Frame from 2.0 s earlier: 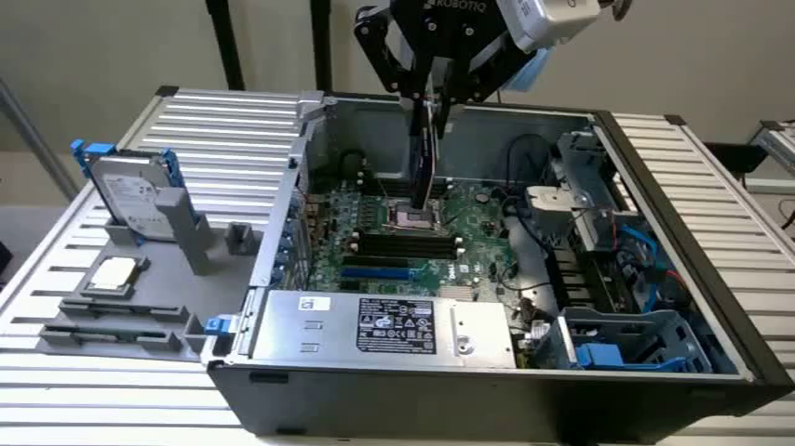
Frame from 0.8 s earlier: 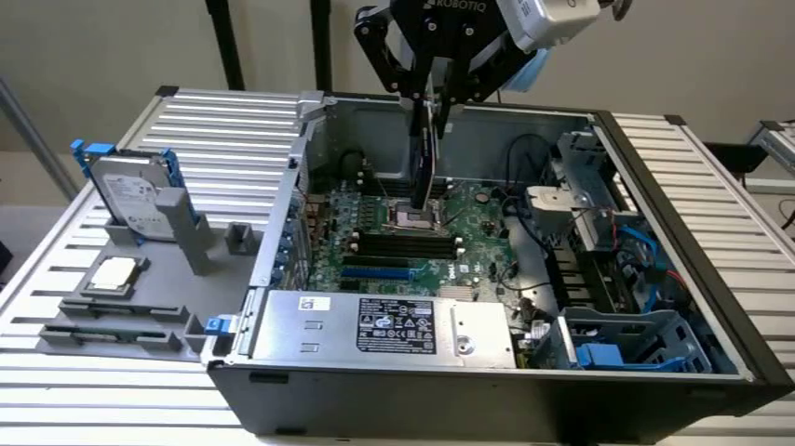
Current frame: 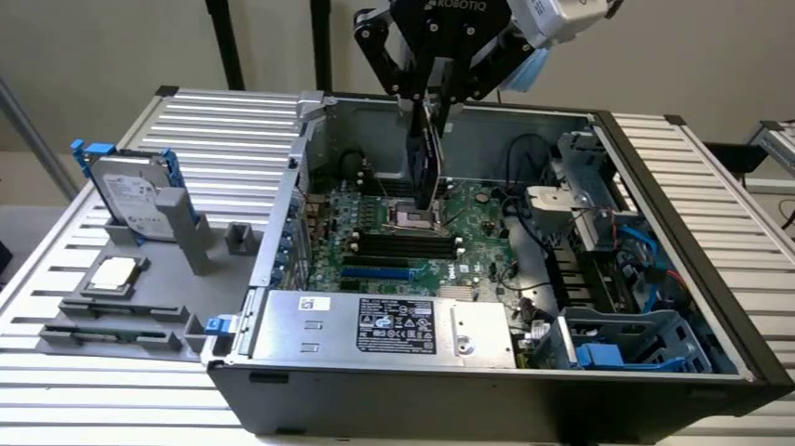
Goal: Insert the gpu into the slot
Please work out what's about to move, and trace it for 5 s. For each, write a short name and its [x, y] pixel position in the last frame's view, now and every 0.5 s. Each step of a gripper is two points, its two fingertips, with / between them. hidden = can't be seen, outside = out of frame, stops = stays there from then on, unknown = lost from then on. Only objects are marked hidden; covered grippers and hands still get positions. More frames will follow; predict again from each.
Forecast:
graphics card: [424, 152] [423, 152] [421, 150] [420, 149] [418, 148] [416, 146] [415, 144] [414, 142] stops

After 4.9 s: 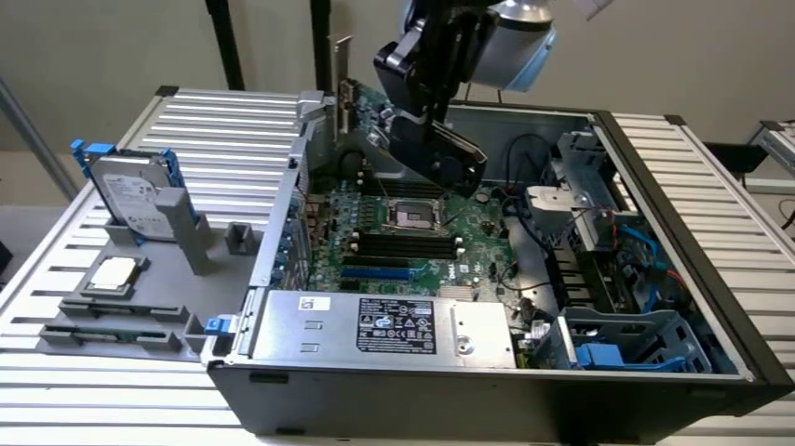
graphics card: [411, 138] [409, 138] [408, 141] [406, 145] [405, 148] [404, 152] [403, 156] [401, 159] [401, 165] [399, 173] [397, 180]
gripper: [427, 129]/[416, 137] [426, 129]/[417, 138] [425, 131]/[417, 141] [424, 134]/[418, 144] [423, 137]/[418, 147] [422, 139]/[419, 150] [421, 142]/[420, 153] [420, 145]/[420, 157] [419, 153]/[419, 164] [418, 160]/[418, 172] [416, 167]/[416, 179]

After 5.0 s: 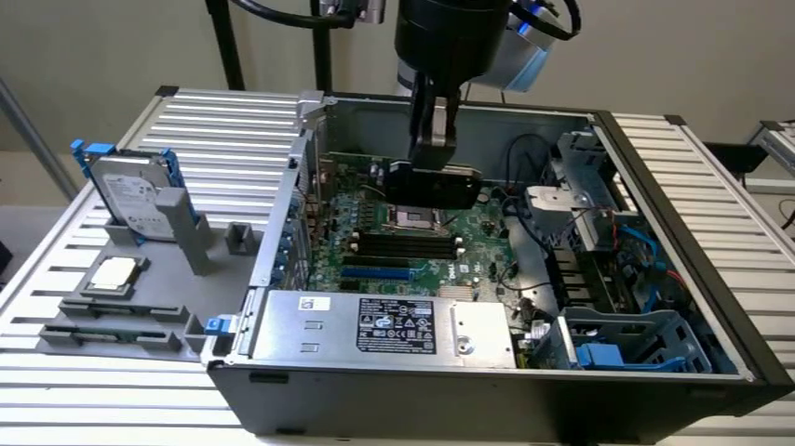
graphics card: [397, 180] [396, 187] [394, 194] [390, 201] [386, 207] [384, 213] [382, 218] [380, 223] [379, 228] [377, 233] [376, 237]
gripper: [416, 167]/[416, 179] [414, 174]/[414, 186] [412, 181]/[412, 193] [408, 188]/[408, 199] [403, 194]/[403, 205] [401, 200]/[400, 212] [398, 206]/[398, 217] [396, 212]/[396, 223] [395, 217]/[394, 229] [394, 222]/[394, 233] [393, 226]/[393, 237]

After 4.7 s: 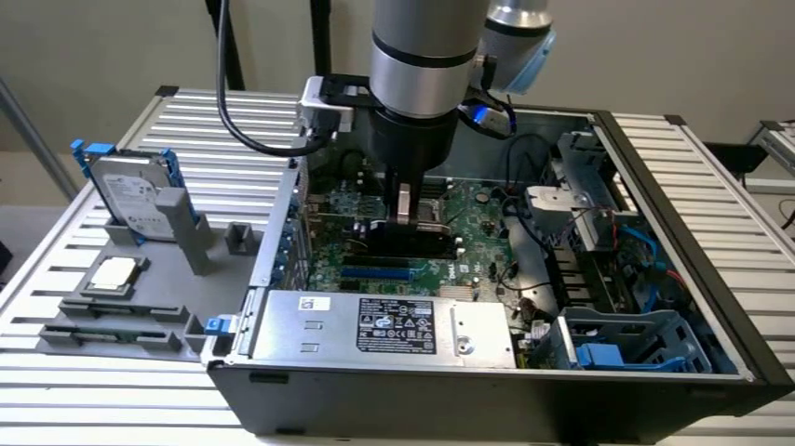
graphics card: [376, 235] [375, 238] [374, 241] [373, 244] [372, 247] [371, 248] stops
gripper: [394, 224]/[393, 235] [393, 227]/[393, 238] [391, 231]/[391, 243] [390, 236]/[389, 247] [389, 238]/[389, 249] stops

